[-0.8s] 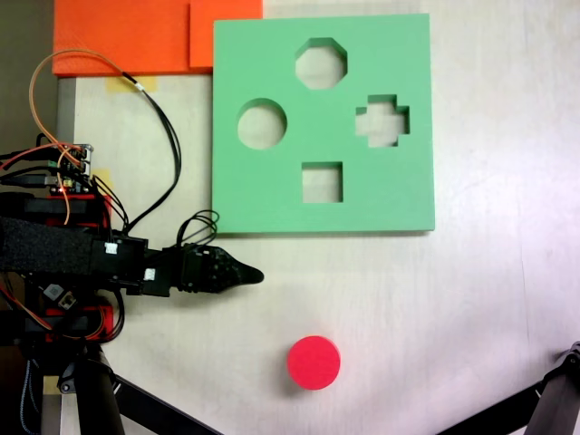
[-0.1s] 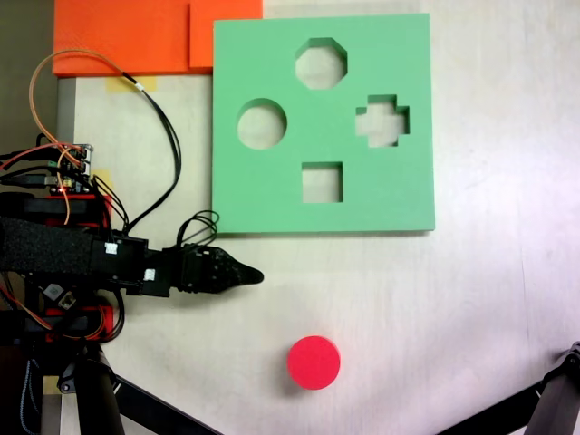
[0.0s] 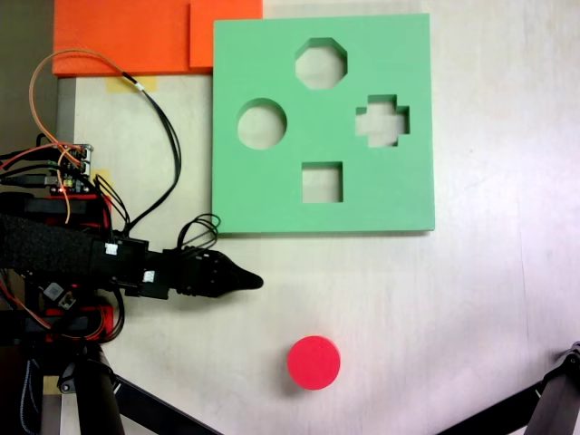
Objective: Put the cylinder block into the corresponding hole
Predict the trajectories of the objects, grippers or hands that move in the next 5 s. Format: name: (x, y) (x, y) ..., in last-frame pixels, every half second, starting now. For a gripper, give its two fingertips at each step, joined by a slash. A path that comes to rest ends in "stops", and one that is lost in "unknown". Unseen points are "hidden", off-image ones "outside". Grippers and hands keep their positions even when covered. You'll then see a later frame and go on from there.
red cylinder block: (314, 362) (314, 362) (314, 362) (314, 362) (314, 362) (316, 352) (320, 338) (319, 303) (298, 185) (276, 112) (261, 111)
black robot gripper: (262, 282)/(262, 282) (265, 279)/(248, 317) (269, 278)/(226, 353) (292, 299)/(235, 375) (335, 319)/(277, 391) (344, 316)/(296, 385) (344, 309)/(308, 373) (336, 278)/(317, 339) (300, 155)/(314, 215) (266, 82)/(303, 139) (248, 83)/(289, 136)

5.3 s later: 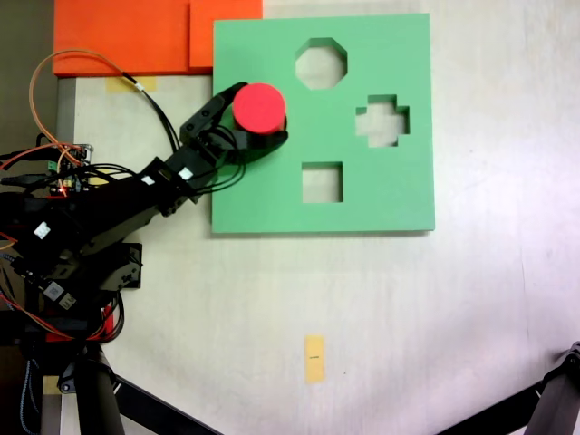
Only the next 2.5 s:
black robot gripper: (246, 84)/(287, 135) (251, 80)/(293, 129) (239, 98)/(281, 163) (252, 140)/(280, 200) (280, 225)/(285, 253) (268, 274)/(268, 275)

